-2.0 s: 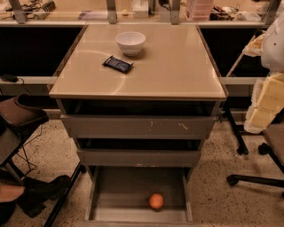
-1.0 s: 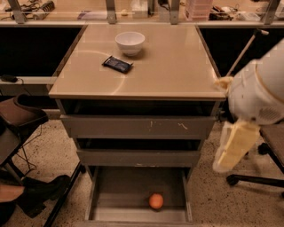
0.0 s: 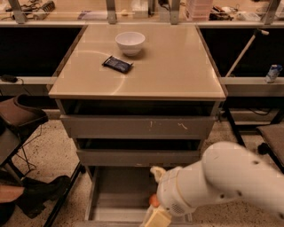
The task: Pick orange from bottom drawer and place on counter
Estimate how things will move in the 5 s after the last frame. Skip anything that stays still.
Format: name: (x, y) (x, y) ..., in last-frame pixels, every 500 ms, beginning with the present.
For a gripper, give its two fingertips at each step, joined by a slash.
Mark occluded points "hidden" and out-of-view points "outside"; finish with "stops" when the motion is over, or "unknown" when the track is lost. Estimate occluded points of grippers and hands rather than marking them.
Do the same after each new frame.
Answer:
robot gripper: (146, 225)/(152, 170) (145, 225)/(150, 204) (146, 225)/(150, 212) (148, 223)/(158, 200) (151, 211)/(171, 184) (150, 209)/(171, 184) (146, 205)/(168, 184) (141, 195)/(164, 183) (138, 194)/(162, 183) (133, 196)/(158, 185) (133, 199)/(158, 188)

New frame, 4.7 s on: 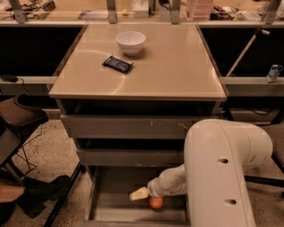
orange: (156, 201) (156, 201) (156, 201) (156, 201) hidden hidden hidden (151, 204) (151, 204) (155, 204) (163, 206)
robot gripper: (131, 197)/(156, 186) (134, 200)/(159, 189) (138, 203)/(161, 191) (140, 205)/(162, 193) (139, 207)/(161, 194) (138, 209)/(160, 195) (141, 207)/(157, 197) (145, 206)/(155, 199) (145, 206)/(155, 199) (149, 206)/(158, 199) (158, 208)/(165, 200)

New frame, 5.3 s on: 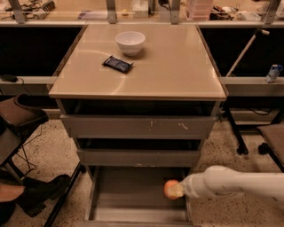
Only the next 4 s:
orange: (173, 190) (180, 186) (187, 176) (192, 171) (195, 180) (157, 201) (120, 213) (101, 213) (104, 214)
robot gripper: (168, 192)/(176, 185) (176, 188)/(183, 181) (182, 177)/(190, 172) (191, 161)/(198, 157) (205, 141)/(207, 140) (209, 132)/(212, 132) (209, 129)/(212, 129) (208, 131)/(215, 129) (201, 134)/(222, 126)

